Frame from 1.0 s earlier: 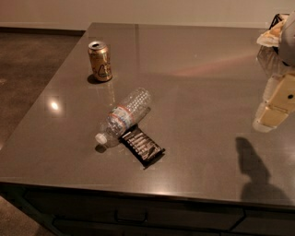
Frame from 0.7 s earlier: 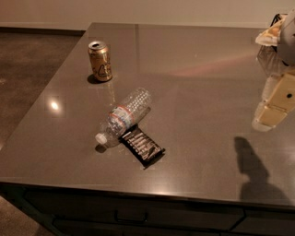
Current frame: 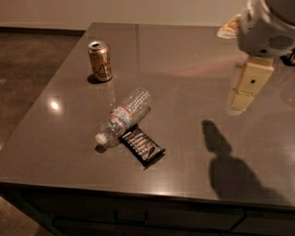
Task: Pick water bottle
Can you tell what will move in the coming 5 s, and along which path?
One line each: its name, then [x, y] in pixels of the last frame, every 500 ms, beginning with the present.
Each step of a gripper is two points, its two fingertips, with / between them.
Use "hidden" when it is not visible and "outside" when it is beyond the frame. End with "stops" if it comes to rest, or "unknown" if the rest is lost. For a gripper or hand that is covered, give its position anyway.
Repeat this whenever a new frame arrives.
clear plastic water bottle: [124, 116] [124, 116] [124, 116] [124, 116] [124, 116] [124, 116] [124, 116] [125, 115] [125, 112] [131, 94] [135, 68]
robot gripper with beige fingers: [233, 112]/[219, 34] [209, 111]/[187, 43] [191, 113]/[164, 54] [176, 116]/[146, 63] [164, 118]/[131, 69] [153, 125]/[117, 79] [145, 126]/[112, 87] [140, 124]/[113, 94] [137, 120]/[119, 101] [145, 102]/[128, 83] [151, 75]/[134, 56]

